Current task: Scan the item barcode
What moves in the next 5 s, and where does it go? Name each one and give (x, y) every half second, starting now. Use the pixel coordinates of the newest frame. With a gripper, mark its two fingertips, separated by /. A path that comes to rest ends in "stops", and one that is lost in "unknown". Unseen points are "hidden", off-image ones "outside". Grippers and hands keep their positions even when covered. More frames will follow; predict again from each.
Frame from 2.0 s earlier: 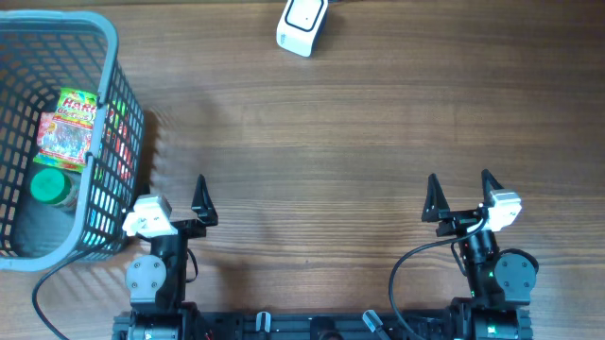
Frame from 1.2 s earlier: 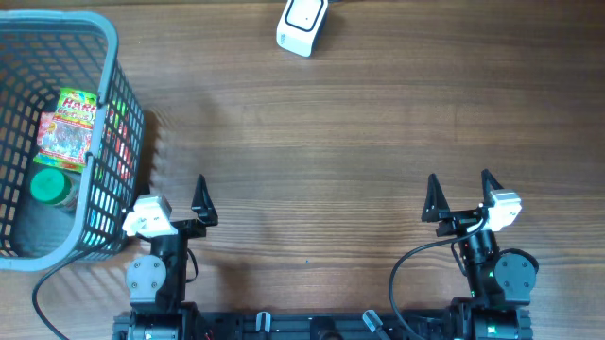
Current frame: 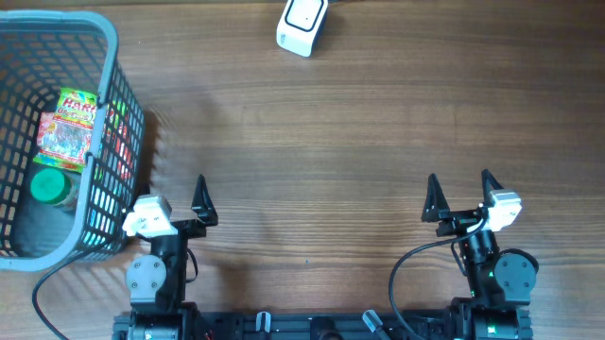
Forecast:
robot's left gripper: (152, 183)/(200, 177) (152, 183)/(200, 177) (152, 183)/(200, 177) (168, 184)/(215, 184) (171, 187)/(217, 185) (194, 146)/(238, 147) (107, 107)/(156, 79) (23, 162)/(49, 107) (29, 218)/(41, 168) (40, 211)/(51, 167) (68, 233)/(82, 192)

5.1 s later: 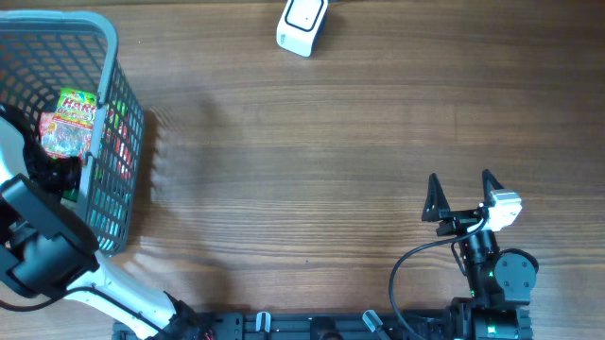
jar with green lid: (57, 189) hidden hidden hidden hidden (85, 21) hidden hidden (358, 161) stops
robot's left gripper: (68, 232)/(81, 191) (75, 236)/(85, 196) (76, 232)/(83, 197) (72, 235)/(82, 193) (70, 226)/(77, 193) (20, 161)/(21, 116) (274, 104)/(312, 84) (335, 164)/(371, 161) (343, 127)/(391, 128) (2, 118)/(27, 51) (42, 186)/(45, 135)

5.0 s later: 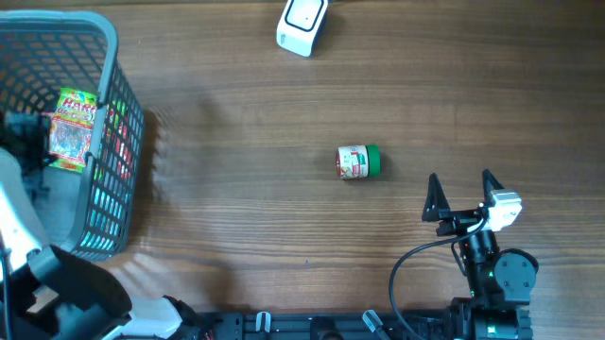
jar with green lid: (358, 161) (358, 161) (358, 161) (358, 161) (363, 162) (382, 165) stops
green Haribo candy bag: (78, 131) (78, 131) (79, 128) (53, 55) (233, 76) (315, 154) stops
teal wipes packet: (107, 208) (107, 208) (107, 208) (107, 208) (107, 208) (107, 208) hidden (107, 208) hidden hidden (38, 115)
robot's left gripper: (42, 186)/(45, 135) (70, 186)/(74, 142) (90, 153)/(90, 153) outside (247, 107)/(247, 107) (301, 161)/(312, 156) (28, 100)/(68, 42) (54, 188)/(65, 140) (92, 207)/(115, 169) (115, 217)/(115, 216) (21, 92)/(22, 92)

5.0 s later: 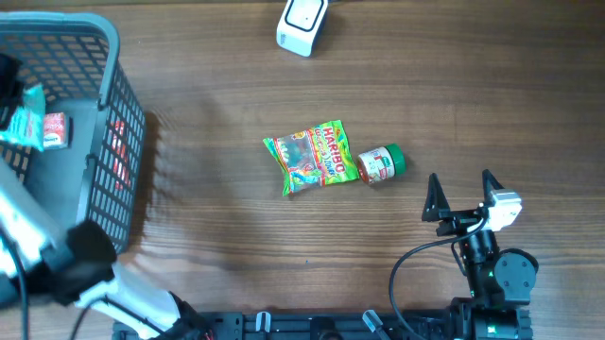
jar with green lid: (381, 163) (381, 163) (381, 163) (381, 163) (381, 163) (381, 163) (381, 163) (381, 163) (381, 163) (389, 163) (400, 162)
green Haribo candy bag: (312, 157) (312, 157) (312, 157) (312, 157) (312, 157) (312, 157) (312, 157) (312, 157) (312, 157) (321, 156) (331, 155)
teal wipes packet: (22, 119) (273, 62) (371, 105) (378, 114) stops
small pink and white pack: (54, 130) (54, 130) (54, 130) (54, 130) (54, 130) hidden hidden hidden (96, 72) (264, 162) (287, 179)
robot's left gripper: (24, 99)/(24, 98) (284, 39)/(284, 39) (375, 100)/(377, 100) (257, 16)/outside (10, 162)/(9, 102) (53, 167)/(50, 134) (58, 161)/(54, 125) (56, 138)/(56, 137) (80, 85)/(80, 85) (245, 180)/(245, 180) (204, 96)/(254, 75)

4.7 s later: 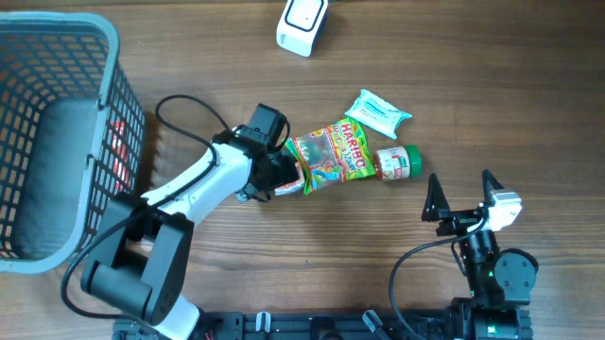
red stick sachet: (119, 154) (119, 154) (119, 154) (119, 154) (102, 154) (98, 152) (96, 152) (169, 103) (271, 94) (328, 134) (321, 107)
grey plastic basket: (65, 143) (65, 143) (65, 143) (65, 143) (56, 139) stops
robot's left gripper: (257, 189)/(290, 176) (54, 112)/(93, 57) (46, 149)/(82, 110) (95, 181)/(133, 155) (85, 205)/(112, 168) (79, 168)/(118, 145) (113, 166)/(114, 166) (13, 37)/(13, 37) (312, 137)/(312, 137) (327, 155)/(327, 155) (306, 76)/(306, 76)

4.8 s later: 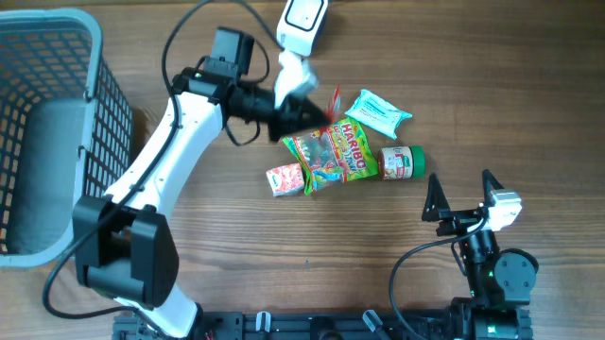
red stick sachet: (332, 112) (306, 98) (285, 87) (286, 89) (285, 68) (290, 37) (295, 45) (384, 64) (455, 110) (448, 128) (448, 128)
robot's left gripper: (328, 120)/(328, 120) (281, 46)/(281, 46) (267, 82)/(302, 84) (283, 91)/(292, 94) (276, 70)/(276, 70) (290, 45)/(290, 45) (293, 43)/(293, 43) (391, 83)/(391, 83) (457, 115)/(458, 115) (402, 96)/(440, 100) outside

